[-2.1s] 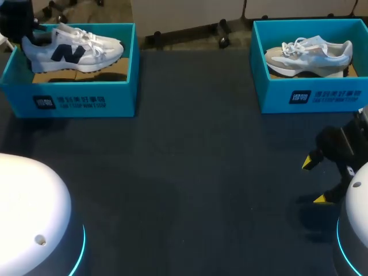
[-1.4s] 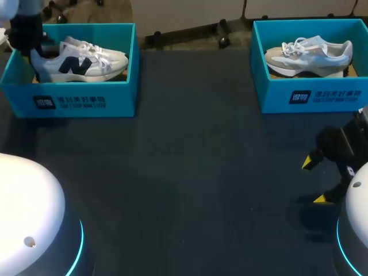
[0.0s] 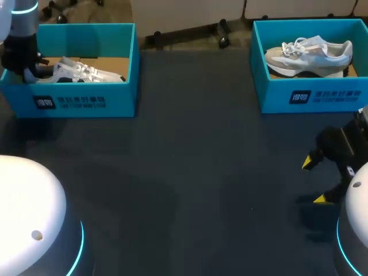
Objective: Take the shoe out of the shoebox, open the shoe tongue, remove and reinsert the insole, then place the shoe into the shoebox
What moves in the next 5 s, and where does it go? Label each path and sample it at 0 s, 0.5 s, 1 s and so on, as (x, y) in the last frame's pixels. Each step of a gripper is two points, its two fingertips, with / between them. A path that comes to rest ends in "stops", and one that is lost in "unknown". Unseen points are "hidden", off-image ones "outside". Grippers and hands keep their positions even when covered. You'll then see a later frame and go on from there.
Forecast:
robot's left gripper: (30, 82)/(25, 81) (34, 86)/(29, 85) (38, 88)/(30, 86) (45, 85)/(25, 81) (39, 67)/(12, 64) (26, 63)/outside (21, 65)/outside stops
robot's right gripper: (317, 201)/(306, 171) (317, 201)/(306, 171) (317, 201)/(306, 171) (317, 201)/(306, 171) (317, 201)/(306, 171) (317, 201)/(306, 171) (318, 195)/(310, 165) (315, 134)/(322, 111) (326, 113)/(335, 94) (347, 94)/(365, 77) (349, 69)/outside

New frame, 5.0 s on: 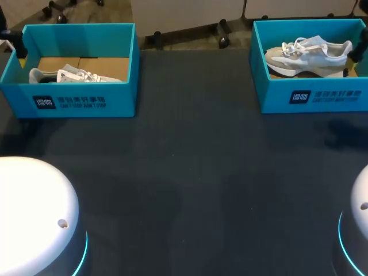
robot's right gripper: (349, 69)/outside (347, 62)/outside (338, 42)/outside (337, 37)/(367, 34) (328, 41)/(358, 36) (330, 43)/(359, 38) (334, 48)/(360, 43) (337, 53)/(361, 49) (335, 57)/(360, 54) (335, 60)/(356, 59) (335, 63)/(355, 62)

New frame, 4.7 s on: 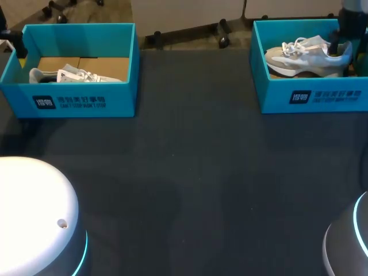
white and beige sneaker: (309, 58) (308, 58) (307, 53) (314, 38) (319, 21) (319, 5) (298, 10) (274, 35) (265, 53) (245, 94) (229, 121)
robot's right gripper: (335, 62)/(356, 60) (337, 64)/(351, 64) (343, 60)/(348, 60) (355, 43)/(360, 43) outside outside (357, 6)/(363, 6) (330, 41)/(337, 41) (324, 59)/(331, 59) (309, 96)/(315, 95) (287, 130)/(293, 130)

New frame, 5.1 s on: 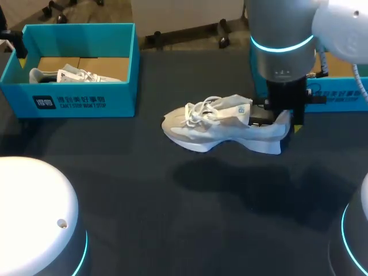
white and beige sneaker: (226, 126) (214, 154) (194, 182) (187, 189) (184, 196) (186, 199) (188, 200) stops
robot's right gripper: (287, 130)/(293, 130) (275, 156)/(281, 156) (252, 182)/(258, 182) (243, 188)/(248, 187) (239, 194)/(245, 194) (241, 199)/(246, 199) (236, 200)/(252, 199) (215, 192)/(249, 192) (230, 181)/(261, 171) (240, 179)/(263, 163) (263, 180)/(271, 160)

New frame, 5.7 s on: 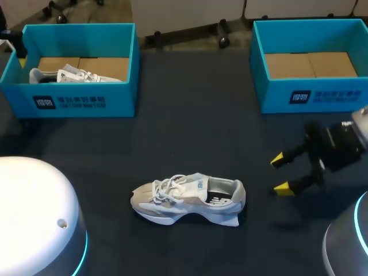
robot's right gripper: (276, 192)/(273, 168) (279, 207)/(276, 180) (277, 210)/(276, 183) (270, 217)/(270, 189) (260, 218)/(260, 190) (251, 217)/(251, 188) (241, 217)/(241, 188) (233, 217)/(234, 188) (227, 217)/(228, 188) (222, 218)/(223, 190) (220, 216)/(221, 191)

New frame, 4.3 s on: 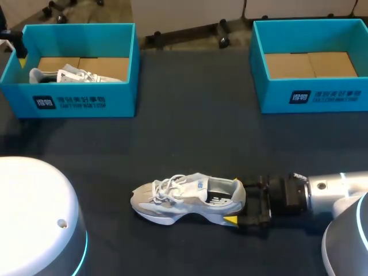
robot's left gripper: (21, 65)/outside (21, 65)/outside (21, 65)/outside (25, 67)/outside (51, 79)/(18, 87) (49, 77)/(25, 95) (60, 99)/(50, 120) (59, 106)/(66, 129) (77, 129)/(100, 144) (77, 132)/(108, 139) (115, 152)/(150, 151)

